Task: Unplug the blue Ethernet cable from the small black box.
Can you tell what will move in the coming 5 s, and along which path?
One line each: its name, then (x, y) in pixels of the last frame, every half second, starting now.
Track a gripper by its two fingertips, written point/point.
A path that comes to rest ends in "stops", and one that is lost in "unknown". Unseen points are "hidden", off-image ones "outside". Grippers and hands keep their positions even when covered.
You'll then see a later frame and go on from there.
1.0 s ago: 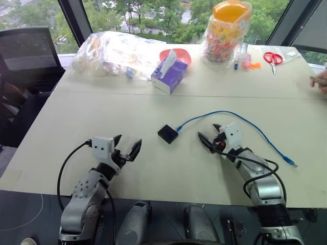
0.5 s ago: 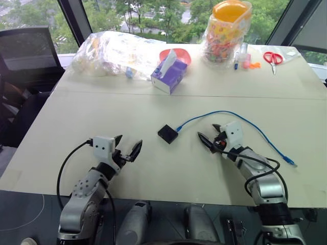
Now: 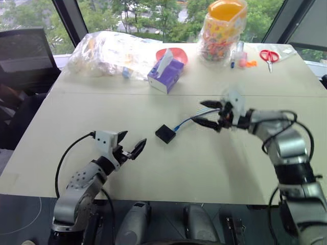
small black box: (166, 134) (162, 134) (159, 134) (158, 133) (153, 126) (151, 114) (148, 110) (147, 115) (146, 123) (143, 121) (143, 119)
blue Ethernet cable: (241, 119) (237, 117) (234, 116) (233, 116) (228, 115) (224, 116) (222, 117) (221, 117) (219, 118) (217, 121) (218, 121)
left gripper: (128, 131)/(147, 138) (129, 128)/(147, 138) (128, 131)/(146, 140) (127, 130)/(145, 140) (128, 129)/(145, 141) (134, 109)/(150, 121) (145, 110)/(157, 119) (151, 114)/(155, 119) (151, 123)/(154, 127) (149, 121)/(151, 126) (149, 119)/(152, 124)
right gripper: (191, 118)/(200, 103) (181, 124)/(176, 106) (178, 133)/(167, 118) (172, 134)/(163, 123) (165, 125)/(162, 122) (160, 116)/(160, 113) (159, 111)/(158, 108) (158, 116)/(157, 112) (158, 126)/(159, 109) (162, 133)/(157, 115) (159, 134)/(154, 119)

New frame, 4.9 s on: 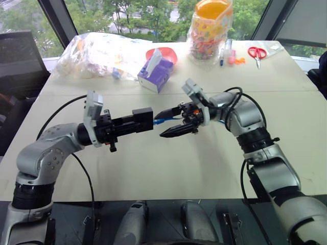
small black box: (143, 119) (145, 118) (145, 121) (145, 121) (146, 121) (146, 121) (147, 118) (152, 112) (157, 106) (160, 111) (161, 114)
blue Ethernet cable: (218, 121) (219, 122) (219, 122) (219, 122) (219, 122) (219, 122) (224, 120) (236, 116) (248, 112) (251, 112) (251, 113)
left gripper: (149, 119)/(151, 125) (151, 118)/(153, 124) (151, 122)/(153, 127) (151, 121)/(153, 127) (152, 121)/(154, 127) (152, 121)/(154, 126) (153, 118)/(155, 123) (155, 111)/(158, 116) (158, 104)/(161, 109) (160, 108)/(165, 113) (159, 111)/(169, 120)
right gripper: (159, 135)/(154, 118) (156, 127)/(156, 120) (158, 132)/(157, 121) (157, 127)/(155, 119) (156, 127)/(156, 119) (156, 127)/(156, 120) (162, 122)/(162, 117) (175, 112)/(176, 108) (188, 102)/(190, 98) (191, 101)/(193, 98) (192, 102)/(194, 99)

